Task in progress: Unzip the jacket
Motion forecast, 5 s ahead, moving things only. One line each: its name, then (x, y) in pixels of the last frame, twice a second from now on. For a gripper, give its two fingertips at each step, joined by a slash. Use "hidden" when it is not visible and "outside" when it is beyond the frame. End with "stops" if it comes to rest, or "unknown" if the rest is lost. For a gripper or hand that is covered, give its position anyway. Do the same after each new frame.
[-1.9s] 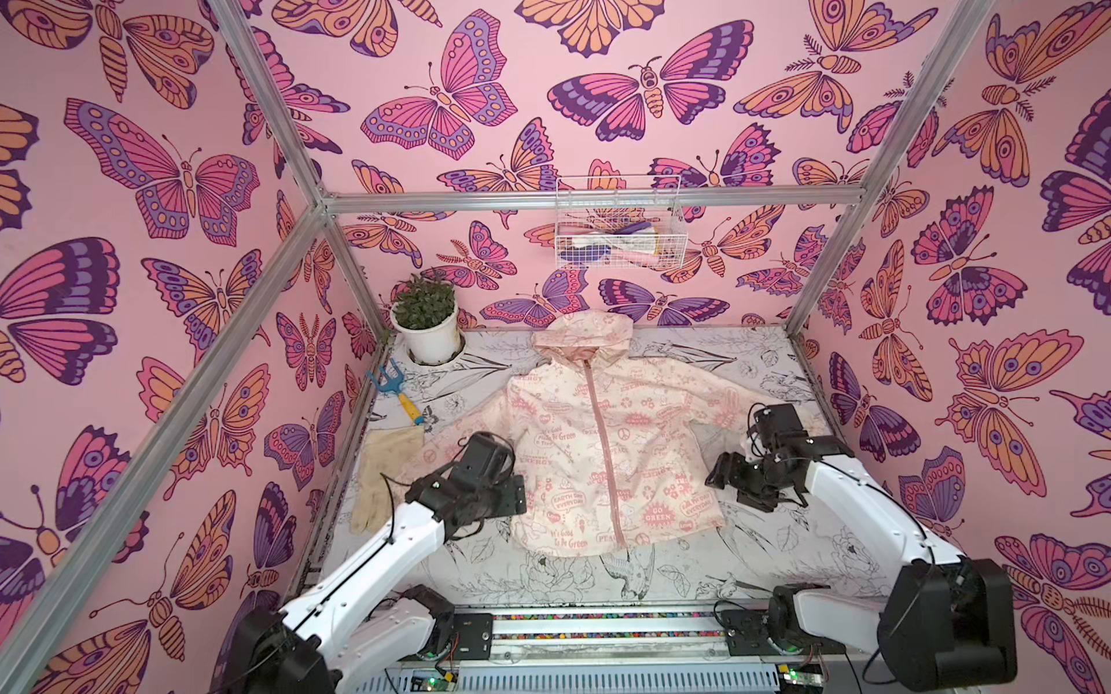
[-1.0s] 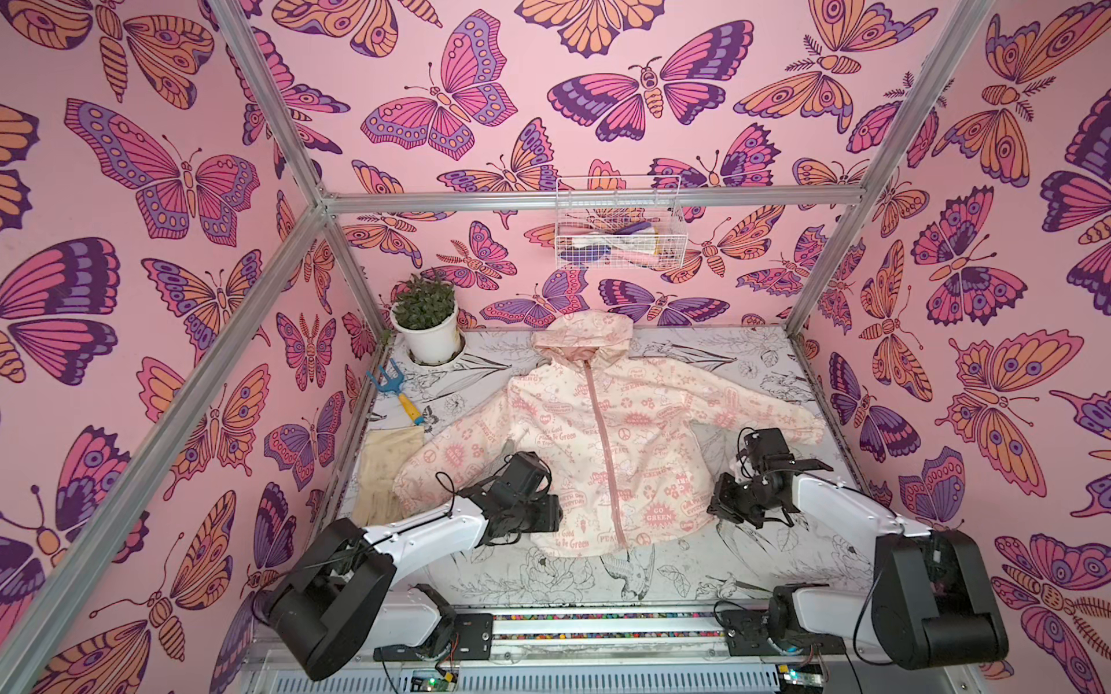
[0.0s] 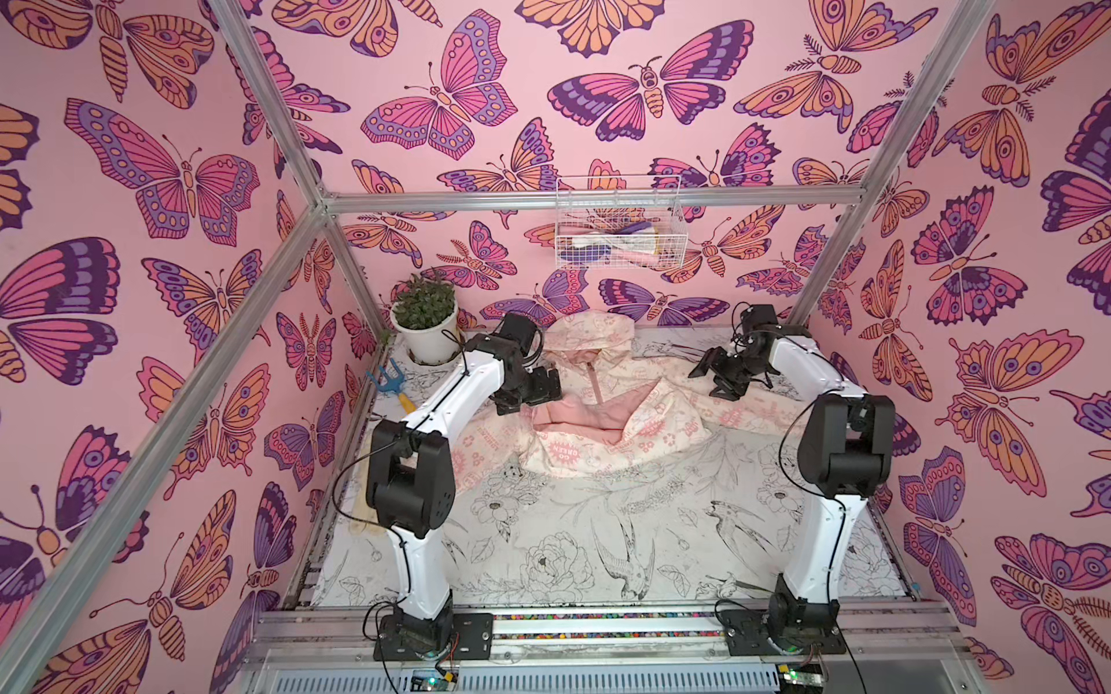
pink patterned hooded jacket: (597, 413) (597, 413) (597, 413) (597, 413) (597, 413) (597, 413) (603, 425) (607, 446) (608, 451) stops
robot's left gripper: (523, 408)/(561, 398) (508, 426)/(543, 419) (537, 396)/(558, 391) (538, 404)/(554, 400) (542, 404)/(542, 404) (530, 406)/(530, 406) (518, 491)/(518, 491) (500, 537)/(520, 528) (510, 501)/(531, 496) (556, 418)/(563, 417) (528, 450)/(534, 449)
robot's right gripper: (692, 375)/(711, 392) (679, 378)/(702, 386) (654, 382)/(676, 385) (658, 384)/(672, 386) (671, 385)/(674, 386) (692, 373)/(692, 373) (736, 456)/(736, 456) (748, 500)/(777, 506) (736, 466)/(750, 472) (685, 443)/(685, 443) (705, 486)/(705, 486)

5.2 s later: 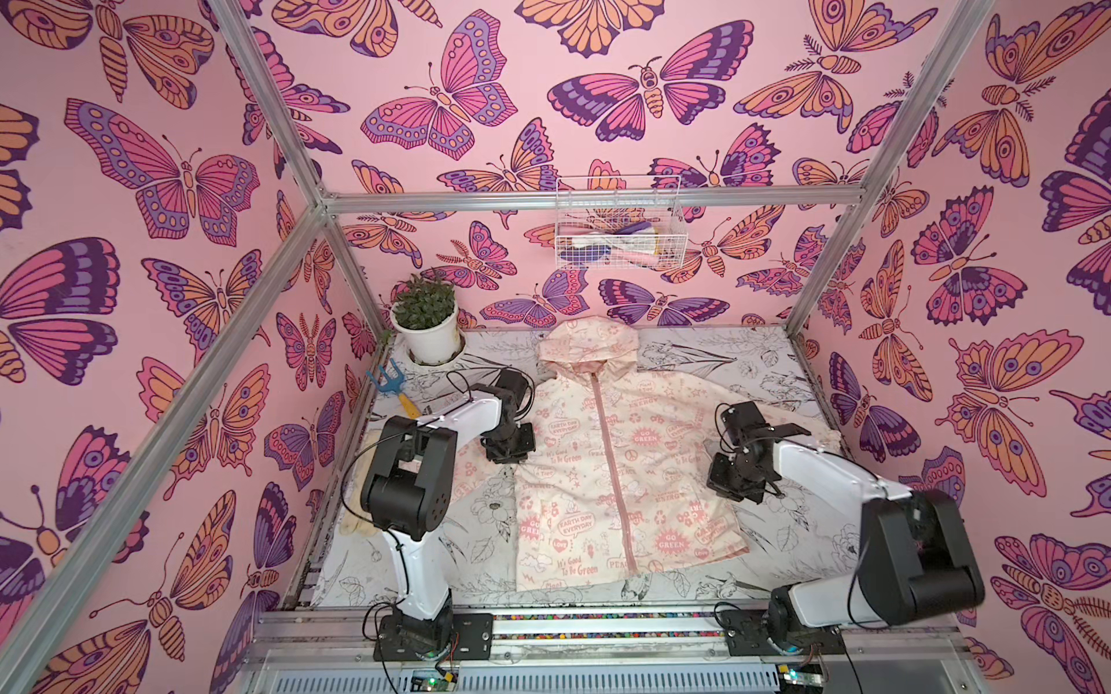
robot's left gripper: (521, 462)/(526, 460) (519, 373)/(551, 372) (552, 381)/(579, 381) (543, 402)/(546, 402) (548, 347)/(581, 355) (573, 379)/(602, 387) (570, 374)/(593, 378) (586, 382)/(596, 384) (591, 382)/(591, 382) stops
robot's right gripper: (719, 491)/(720, 492) (673, 372)/(692, 379) (646, 380)/(657, 385) (663, 416)/(671, 421) (667, 401)/(684, 409) (658, 382)/(676, 389) (657, 386)/(675, 392) (658, 392)/(674, 397) (651, 391)/(667, 395) (615, 373)/(626, 384) (605, 371)/(609, 384)

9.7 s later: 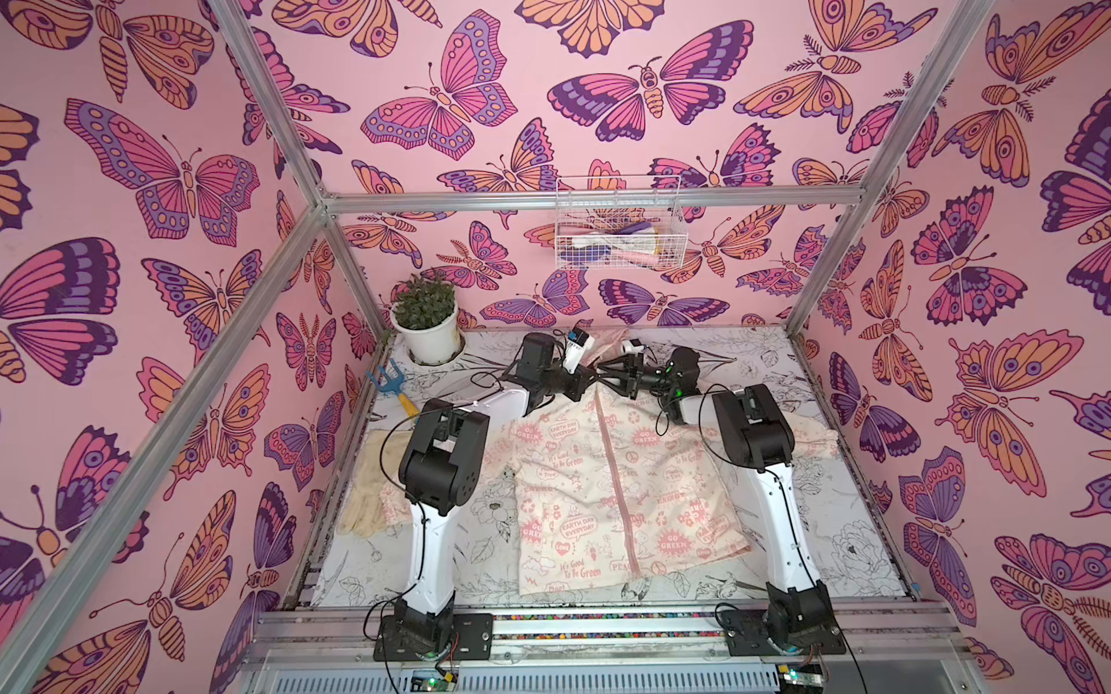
robot's left gripper: (600, 377)/(600, 377) (599, 378)/(599, 378) (599, 378)/(599, 378) (580, 354)/(607, 377) (594, 366)/(609, 390) (599, 380)/(605, 390) (597, 382)/(597, 382) (596, 383)/(596, 383) (594, 381)/(594, 381) stops

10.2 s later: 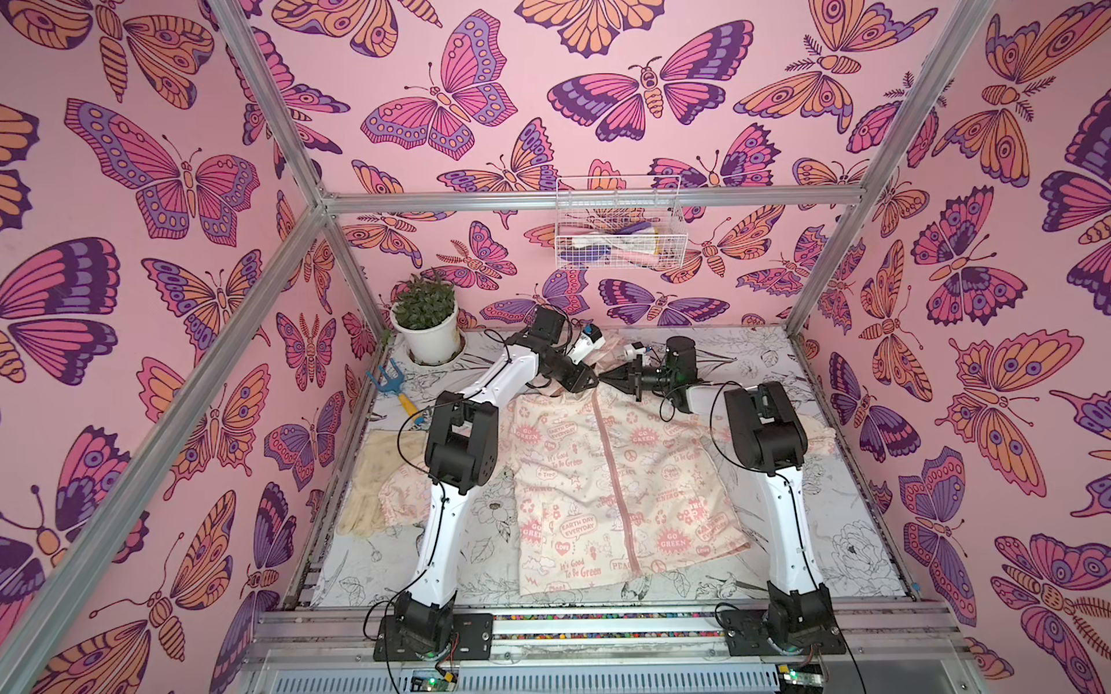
robot's left gripper: (593, 378)/(600, 385) (596, 383)/(597, 384) (588, 376)/(588, 376) (576, 373)/(577, 373) (576, 362)/(576, 362) (565, 362)/(565, 362) (550, 357)/(550, 357) (548, 357)/(548, 357) (537, 352)/(538, 352) (537, 364)/(537, 364) (533, 366)/(533, 366)
robot's right gripper: (599, 377)/(599, 377) (600, 378)/(600, 378) (598, 381)/(598, 381) (601, 391)/(601, 391) (612, 423)/(612, 423) (616, 460)/(616, 460) (636, 526)/(636, 526) (653, 542)/(653, 542) (667, 539)/(667, 539) (663, 546)/(663, 546) (657, 526)/(657, 526)

